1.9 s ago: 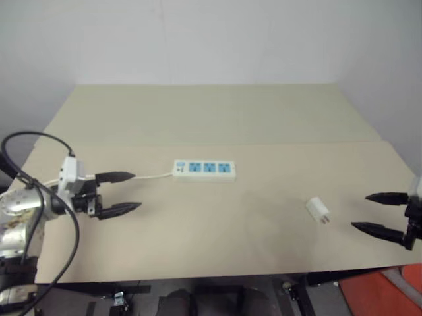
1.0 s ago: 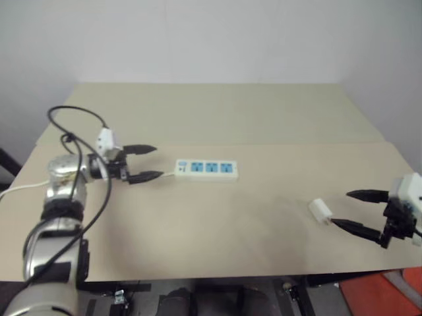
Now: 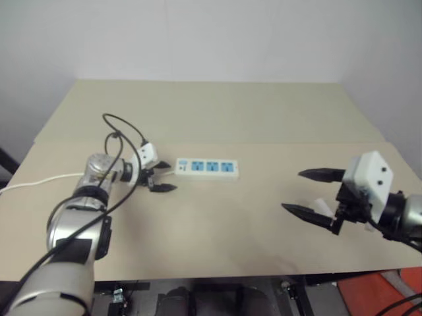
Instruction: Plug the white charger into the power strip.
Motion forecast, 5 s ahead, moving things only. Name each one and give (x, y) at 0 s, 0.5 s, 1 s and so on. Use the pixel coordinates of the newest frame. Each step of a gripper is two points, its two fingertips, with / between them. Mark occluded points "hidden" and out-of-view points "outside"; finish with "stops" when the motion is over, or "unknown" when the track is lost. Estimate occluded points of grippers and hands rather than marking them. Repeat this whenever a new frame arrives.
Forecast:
white power strip with blue sockets: (205, 169) (204, 161) (211, 182) (204, 184) (200, 185) stops
left gripper: (171, 167)/(177, 188) (175, 173)/(179, 178) (176, 187)/(179, 193) (169, 190)/(171, 196) (163, 183)/(165, 198) (154, 170)/(159, 188) (169, 167)/(173, 186) (176, 166)/(180, 189) (181, 172)/(185, 196) (183, 175)/(188, 198) (183, 174)/(188, 197)
right gripper: (297, 174)/(281, 204) (280, 178)/(264, 207) (274, 180)/(257, 209) (271, 181)/(255, 208) (271, 182)/(255, 209) (270, 184)/(254, 211) (270, 182)/(254, 209) (274, 184)/(257, 210) stops

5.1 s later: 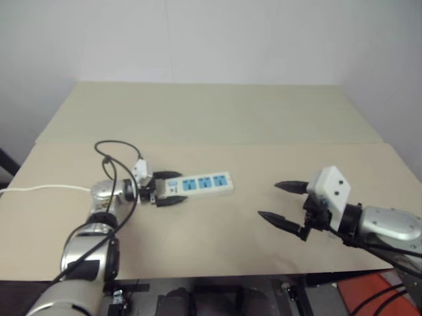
white power strip with blue sockets: (198, 185) (198, 185) (196, 184) (198, 187) (208, 192) (217, 198) (218, 201) (218, 201) (218, 201) (216, 204) (213, 208)
white charger: hidden hidden hidden hidden (320, 211) (320, 211) (320, 211) (320, 211) (320, 211) (304, 197) (283, 181)
left gripper: (183, 174)/(188, 197) (180, 175)/(185, 198) (177, 176)/(183, 197) (179, 178)/(184, 199) (189, 182)/(192, 205) (198, 186)/(199, 211) (200, 187)/(200, 212) (199, 188)/(200, 213) (199, 188)/(199, 213) (196, 191)/(197, 216) (194, 194)/(194, 219)
right gripper: (274, 185)/(257, 212) (274, 184)/(258, 211) (274, 184)/(257, 211) (274, 186)/(258, 213) (328, 172)/(305, 186) (319, 192)/(314, 198) (315, 197)/(310, 203) (314, 199)/(308, 206) (311, 203)/(305, 209) (297, 190)/(292, 197) (278, 172)/(274, 182)

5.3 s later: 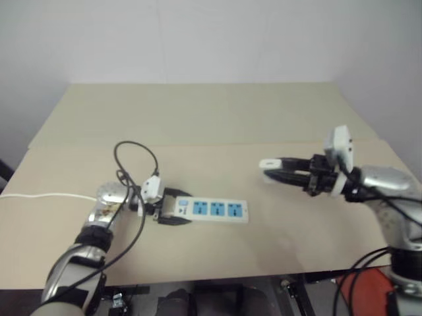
white charger: (271, 171) (237, 185) (206, 196) (197, 196) (197, 198) (198, 201) (202, 203) stops
left gripper: (193, 196)/(193, 221) (192, 199)/(194, 225) (192, 202)/(195, 228) (192, 203)/(194, 228) (192, 203)/(195, 229) (192, 203)/(196, 229) stops
right gripper: (267, 162)/(263, 172) (234, 176)/(230, 188) (204, 186)/(201, 199) (195, 188)/(192, 198) (195, 190)/(191, 201) (196, 192)/(193, 204) (200, 194)/(197, 206) (200, 196)/(197, 208) (200, 196)/(198, 209) (209, 187)/(206, 205) (220, 175)/(217, 201)

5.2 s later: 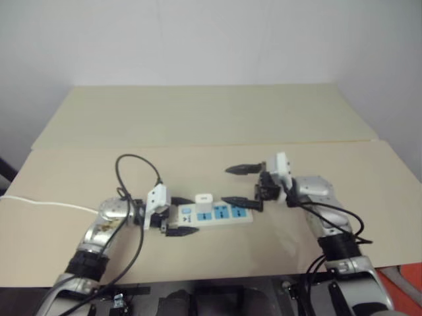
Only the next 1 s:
left gripper: (195, 202)/(199, 230) (165, 195)/(168, 226) (125, 187)/(125, 221)
right gripper: (225, 171)/(221, 199) (268, 172)/(263, 201) (318, 172)/(314, 204)

